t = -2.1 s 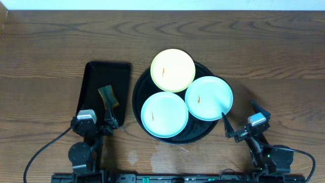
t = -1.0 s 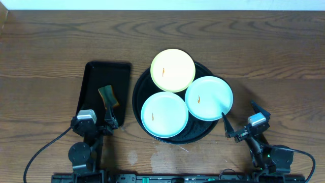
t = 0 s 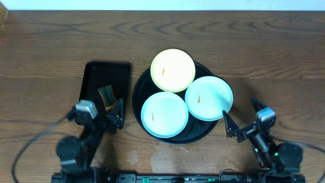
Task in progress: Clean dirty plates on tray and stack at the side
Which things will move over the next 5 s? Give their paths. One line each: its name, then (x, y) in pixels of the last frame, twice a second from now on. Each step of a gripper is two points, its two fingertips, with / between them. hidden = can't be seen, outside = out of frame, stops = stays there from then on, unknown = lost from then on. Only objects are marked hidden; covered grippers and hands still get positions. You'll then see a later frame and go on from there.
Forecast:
green and orange sponge: (109, 97) hidden hidden hidden (109, 97) (110, 98) (110, 97) (112, 97) (112, 97) (110, 99) (134, 85)
robot's left gripper: (99, 94)/(121, 99) (107, 76)/(127, 76) (128, 88)/(148, 89) (91, 98)/(103, 92) (106, 100)/(110, 99) (105, 95)/(113, 92) (102, 95)/(110, 92) (108, 90)/(113, 90) (107, 93)/(115, 92) (110, 96)/(111, 96) (129, 82)/(130, 82)
robot's right gripper: (224, 110)/(249, 99) (229, 84)/(253, 77) (223, 92)/(242, 94) (215, 96)/(227, 95) (213, 96)/(223, 95) (213, 96)/(223, 94) (212, 95)/(224, 94) (211, 95)/(225, 94) (211, 95)/(225, 94) (208, 93)/(230, 91) (225, 91)/(233, 93)

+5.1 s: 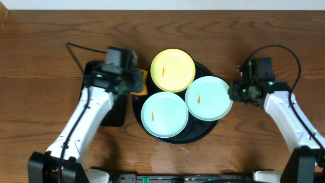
green and orange sponge: (139, 82) (177, 84) (202, 97) hidden hidden (178, 82) (133, 82) (112, 94) (110, 100) stops
light green plate: (165, 114) (163, 114) (161, 110) (161, 110) (161, 110) (161, 110) (161, 110) (161, 110) (160, 110) stops
robot's left gripper: (138, 80)/(139, 80) (178, 83)/(179, 83) (204, 96)/(205, 97) (200, 99)/(201, 99) (187, 91)/(188, 91) (180, 78)/(181, 78) (124, 73)/(125, 73) (107, 91)/(109, 91) (109, 92)/(121, 90) stops
robot's right gripper: (228, 92)/(234, 93) (226, 96)/(226, 96) (227, 97)/(227, 97) (227, 98)/(227, 98) (227, 99)/(227, 99) (227, 99)/(227, 99) (228, 98)/(228, 98) (227, 98)/(227, 98) (221, 98)/(226, 98) (227, 97)/(227, 97) (231, 87)/(231, 87)

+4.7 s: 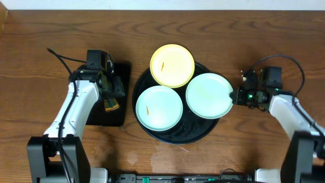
light green plate: (209, 96) (207, 91) (205, 90) (206, 88) (212, 84) (228, 80) (275, 85) (282, 91) stops
robot's right gripper: (231, 94)/(231, 94) (231, 83)/(231, 83) (224, 81)/(224, 81) (224, 81)/(224, 81) (233, 77)/(233, 77) (251, 76)/(251, 76) (301, 96)/(301, 96) (300, 99)/(304, 108) (247, 76)/(256, 80) (186, 106)/(195, 100) (181, 106)/(188, 101)

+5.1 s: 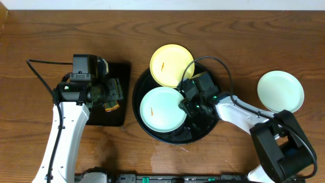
green and orange sponge: (110, 100) (110, 100) (110, 100) (110, 100) (111, 99) (110, 103) (109, 104) (108, 106) (110, 107) (115, 102) (139, 91)
light green plate: (163, 109) (182, 111) (187, 106) (188, 104) stops
yellow plate: (172, 66) (169, 67) (168, 66) (166, 66) stops
robot's left gripper: (106, 92)/(121, 89) (106, 92)/(122, 89) (104, 95)/(120, 92) (100, 97)/(115, 95) (111, 99)/(112, 98) (102, 99)/(114, 97) (108, 98)/(109, 98) (99, 96)/(110, 94) (107, 105)/(111, 105) (110, 99)/(111, 99) (145, 86)/(146, 86)
robot's right gripper: (180, 106)/(184, 102) (203, 102)/(203, 102) (209, 99)/(212, 99) (208, 97)/(208, 97) stops

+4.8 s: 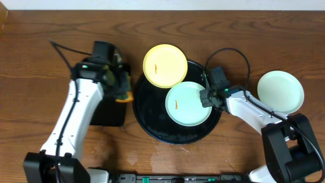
green and orange sponge: (123, 89) (162, 93) (182, 102) hidden hidden hidden (104, 99) (105, 104) stops
robot's left gripper: (124, 87)/(125, 87) (164, 91)/(165, 91) (183, 101)/(184, 102) (171, 101)/(172, 101) (160, 92)/(161, 93) (113, 77)/(114, 76) (102, 99)/(106, 98) (135, 89)/(141, 89) (162, 100)/(163, 100) (165, 104)/(166, 104) (164, 103)/(165, 103)
robot's right gripper: (208, 96)/(208, 96) (207, 101)/(208, 101) (208, 100)/(208, 100) (208, 100)/(208, 100) (206, 101)/(206, 101) (206, 101)/(206, 101) (206, 101)/(206, 101) (206, 101)/(206, 101) (206, 102)/(206, 102) (201, 107)/(203, 107) (197, 107)/(199, 107)

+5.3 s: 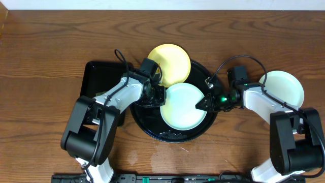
light green plate: (183, 106) (185, 103) (184, 96) (175, 97) (177, 91) (178, 91) (197, 86) (246, 85) (289, 88) (280, 91) (282, 91)
robot's left gripper: (164, 103)/(165, 103) (154, 99)/(162, 99) (106, 92)/(118, 87) (99, 93)/(112, 89) (99, 93)/(112, 89) (99, 93)/(112, 89) (99, 93)/(112, 89) (99, 93)/(112, 89) (99, 93)/(112, 89) (100, 92)/(112, 88) (119, 87)/(132, 86)
robot's right gripper: (197, 107)/(197, 107) (199, 100)/(200, 100) (198, 94)/(200, 93) (188, 93)/(189, 91) (194, 89)/(195, 88) (195, 89)/(197, 88) (201, 88)/(203, 87) (274, 86)/(275, 87) (293, 97)/(298, 109) (285, 78)/(294, 90) (194, 72)/(204, 68)

